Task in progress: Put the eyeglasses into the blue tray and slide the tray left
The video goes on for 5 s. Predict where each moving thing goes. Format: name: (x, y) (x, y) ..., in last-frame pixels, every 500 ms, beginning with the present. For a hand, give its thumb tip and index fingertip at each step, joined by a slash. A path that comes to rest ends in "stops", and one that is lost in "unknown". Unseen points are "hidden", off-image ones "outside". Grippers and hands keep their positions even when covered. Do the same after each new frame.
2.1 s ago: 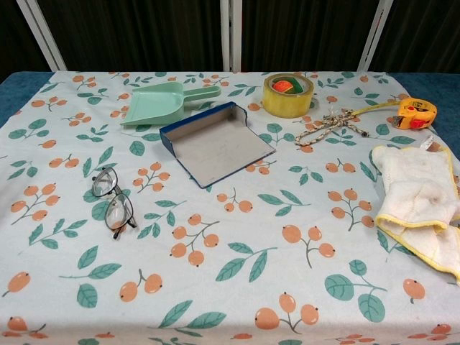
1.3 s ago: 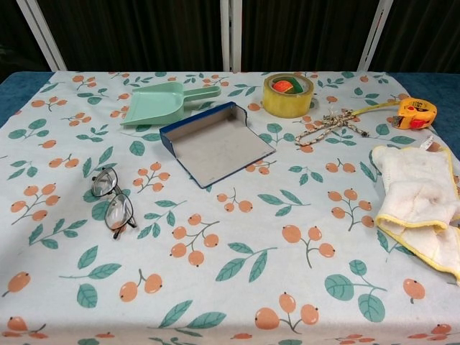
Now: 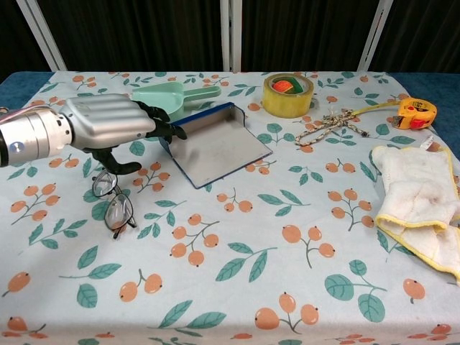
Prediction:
blue folding tray case: (213, 144) (180, 149) (157, 147) (150, 144) stops
silver and black robot hand: (140, 167)/(170, 142) (114, 153)/(132, 140) (97, 143)/(113, 132) (96, 137)/(113, 122) (76, 154)/(112, 123) (64, 189)/(111, 153) (84, 209)/(121, 179) (99, 204)/(124, 183) (103, 200)/(117, 187) (107, 197)/(114, 190) (110, 194)/(113, 191)

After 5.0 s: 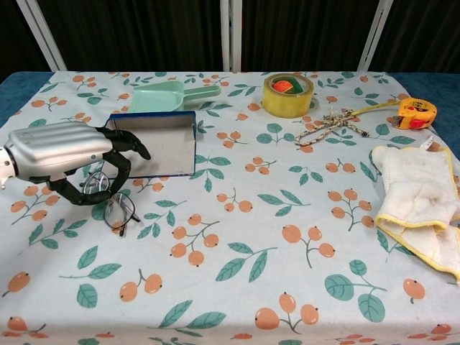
eyeglasses: (111, 201) (122, 188) (140, 162) (144, 144) (145, 134) (146, 135) (147, 134) (147, 134) (147, 134) (147, 132) (143, 127)
silver and black robot hand: (110, 194)/(113, 191) (116, 183)/(119, 178) (134, 159)/(137, 154) (139, 144)/(142, 138) (141, 136)/(144, 130) (139, 134)/(143, 128) (140, 133)/(150, 113) (143, 132)/(161, 91) (144, 131)/(160, 90) (144, 129)/(161, 87) (141, 128)/(154, 85)

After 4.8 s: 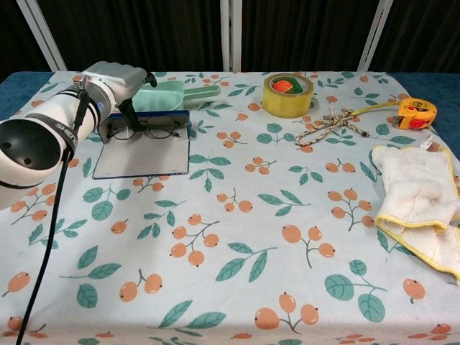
blue folding tray case: (143, 144) (142, 144) (142, 144) (142, 144) (141, 142) (143, 135) (147, 125) (148, 125) (124, 137) (75, 157) (88, 147)
eyeglasses: (144, 127) (142, 127) (142, 127) (142, 127) (143, 125) (148, 120) (152, 117) (152, 118) (132, 134) (85, 155) (96, 145)
silver and black robot hand: (142, 129)/(154, 86) (141, 128)/(155, 83) (118, 172)/(135, 119) (126, 183)/(144, 139) (125, 179)/(140, 148) (120, 165)/(132, 145) (126, 146)/(135, 130) (135, 144)/(138, 135) (95, 144)/(97, 138) (45, 154)/(48, 148) (66, 145)/(69, 139)

